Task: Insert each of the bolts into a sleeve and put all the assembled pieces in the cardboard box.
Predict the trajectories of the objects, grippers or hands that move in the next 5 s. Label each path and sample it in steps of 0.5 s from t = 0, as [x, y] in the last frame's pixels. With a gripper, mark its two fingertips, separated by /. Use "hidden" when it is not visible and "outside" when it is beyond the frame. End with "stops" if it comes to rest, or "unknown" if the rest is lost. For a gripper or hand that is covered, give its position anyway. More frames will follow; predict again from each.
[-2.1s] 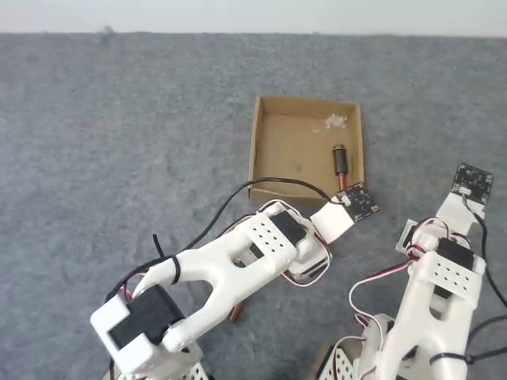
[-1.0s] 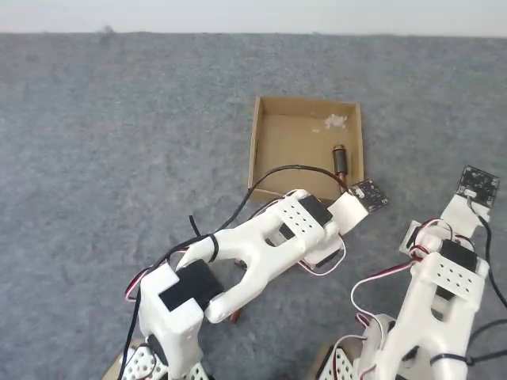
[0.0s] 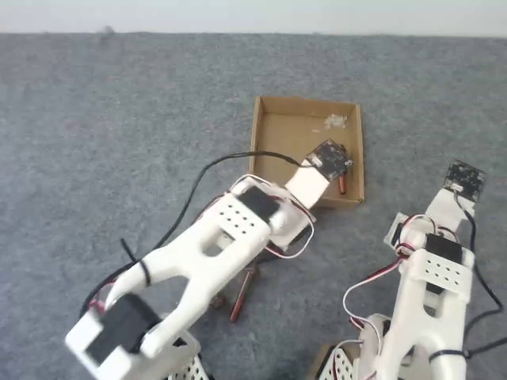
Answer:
copper bolt: hidden hidden [168, 148] [164, 145] [165, 145] [166, 145] [166, 145] [181, 144] [204, 143] [225, 143] [237, 150]
black sleeve: hidden hidden hidden [305, 142] [286, 141] [282, 166] [278, 192] [274, 195] [268, 199] [263, 203] [262, 204]
left gripper: [270, 226]/[280, 233] [205, 181]/[215, 182] [163, 152]/[174, 150] [159, 149]/[170, 146] [160, 149]/[171, 146] [160, 149]/[171, 146] [161, 149]/[172, 146] [175, 144]/[186, 142] [200, 136]/[210, 136] [221, 130]/[232, 131] [233, 137]/[244, 138]
right gripper: [404, 239]/[417, 245] [365, 215]/[379, 217] [328, 181]/[343, 180] [295, 144]/[313, 141] [276, 142]/[295, 138] [273, 168]/[292, 163] [269, 193]/[288, 188] [266, 196]/[284, 191] [259, 201]/[277, 196] [254, 205]/[272, 199] [254, 205]/[271, 199]

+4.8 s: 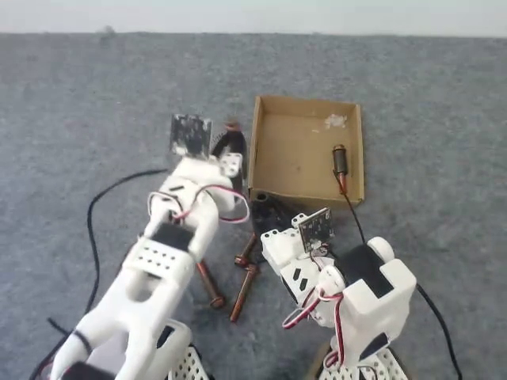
copper bolt: [231, 146] [247, 157] [260, 166] [259, 167] [259, 168] [258, 167] [257, 167] [257, 167] [262, 172] [263, 179] [263, 185]
left gripper: [227, 132]/[238, 134] [243, 143]/[254, 145] [256, 152]/[267, 155] [254, 154]/[266, 156] [253, 156]/[265, 158] [252, 156]/[264, 158] [252, 156]/[263, 159] [252, 157]/[264, 159] [257, 160]/[269, 162] [258, 167]/[270, 170] [258, 176]/[270, 178]

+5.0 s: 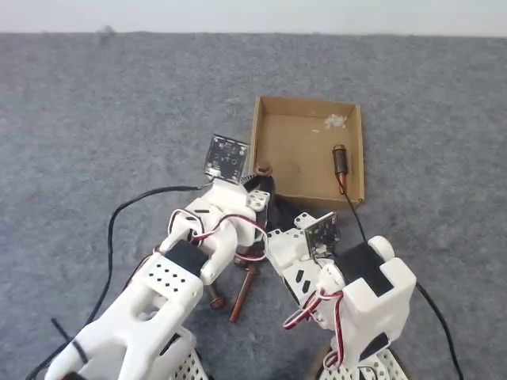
copper bolt: [263, 185] [265, 194] [267, 203] [269, 206] [269, 206] [276, 204] [286, 203] [301, 201] [319, 196] [332, 187] hidden
black sleeve: hidden hidden [269, 200] [269, 201] [269, 201] [276, 200] [287, 199] [302, 197] [319, 192] [332, 182] hidden
left gripper: [258, 176]/[270, 178] [258, 179]/[272, 189] [257, 183]/[274, 199] [241, 170]/[266, 180] [236, 172]/[248, 175] [194, 175]/[201, 176] [168, 173]/[175, 174] [163, 173]/[170, 173] [164, 178]/[171, 178] [165, 182]/[171, 182] [166, 182]/[172, 182]
right gripper: [258, 204]/[276, 198] [259, 203]/[277, 197] [260, 202]/[279, 196] [261, 201]/[279, 196] [261, 201]/[279, 196] [267, 201]/[285, 196] [278, 200]/[296, 196] [293, 199]/[310, 195] [310, 194]/[327, 191] [323, 183]/[340, 180] [324, 159]/[339, 156]

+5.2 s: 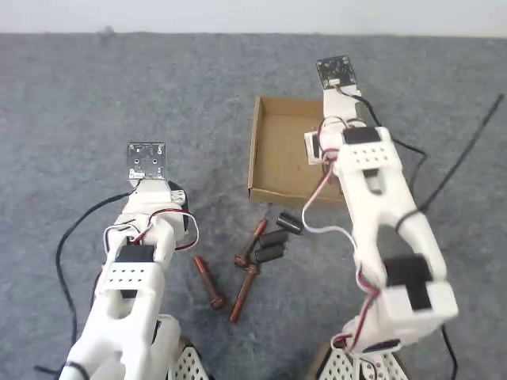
left gripper: [166, 182]/[172, 182] [167, 182]/[173, 182] [167, 187]/[173, 187] [156, 187]/[162, 187] [155, 186]/[162, 186] [161, 187]/[167, 188] stops
right gripper: [324, 152]/[339, 150] [323, 152]/[341, 150] [331, 146]/[352, 145] [315, 169]/[334, 161] [292, 214]/[310, 203] [284, 223]/[301, 211] [281, 223]/[298, 209] [281, 225]/[298, 211] [279, 223]/[294, 212] [279, 222]/[292, 213] [296, 224]/[309, 216]

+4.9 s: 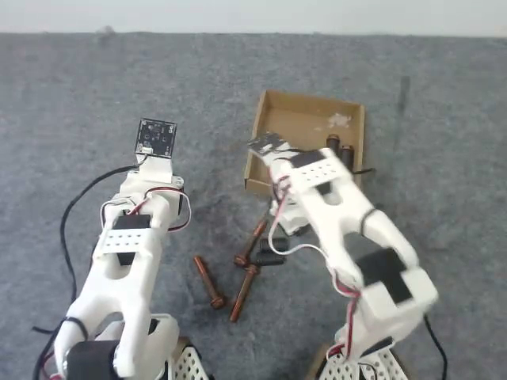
left gripper: [163, 188]/[170, 188] [163, 195]/[170, 196] [171, 212]/[176, 217] [192, 243]/[191, 256] [209, 269]/[204, 289] [212, 272]/[207, 293] [216, 272]/[213, 292] [216, 271]/[220, 290] [214, 271]/[224, 287] stops
right gripper: [288, 222]/[300, 214] [330, 229]/[343, 224] [355, 233]/[369, 231] stops

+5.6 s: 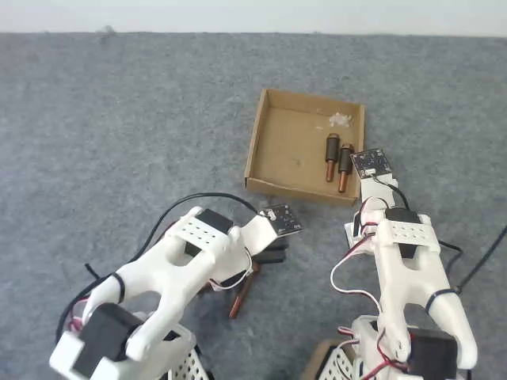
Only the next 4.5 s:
copper bolt: [332, 158] [332, 158] [332, 158] [332, 158] [332, 158] hidden [318, 140] stops
black sleeve: [333, 150] [333, 150] [333, 150] [333, 150] hidden hidden [318, 131] stops
black sleeve: hidden hidden hidden hidden hidden [299, 116] [290, 123] [288, 150] [287, 177] [280, 187]
copper bolt: [219, 279] hidden [197, 219] [173, 197] [167, 195] [168, 194] [168, 194] [168, 194] [168, 194] [181, 196]
cardboard box: [307, 146] [307, 146] [307, 146] [307, 146] [307, 144] [307, 133] stops
assembled bolt and sleeve: [345, 168] [345, 168] [345, 168] [345, 168] hidden hidden [341, 154] stops
left gripper: [217, 274]/[224, 283] [212, 251]/[221, 258] [194, 211]/[205, 215] [168, 191]/[180, 192] [162, 188]/[174, 189] [162, 188]/[174, 188] [162, 188]/[174, 188] [162, 188]/[174, 188] [162, 188]/[174, 188] [176, 189]/[188, 191]
right gripper: [356, 235]/[370, 233] [354, 235]/[368, 233] [344, 232]/[358, 230] [333, 218]/[347, 216] [310, 188]/[326, 185] [292, 128]/[311, 126] [280, 126]/[299, 123] [279, 153]/[298, 150] [278, 180]/[297, 176] [270, 189]/[289, 184]

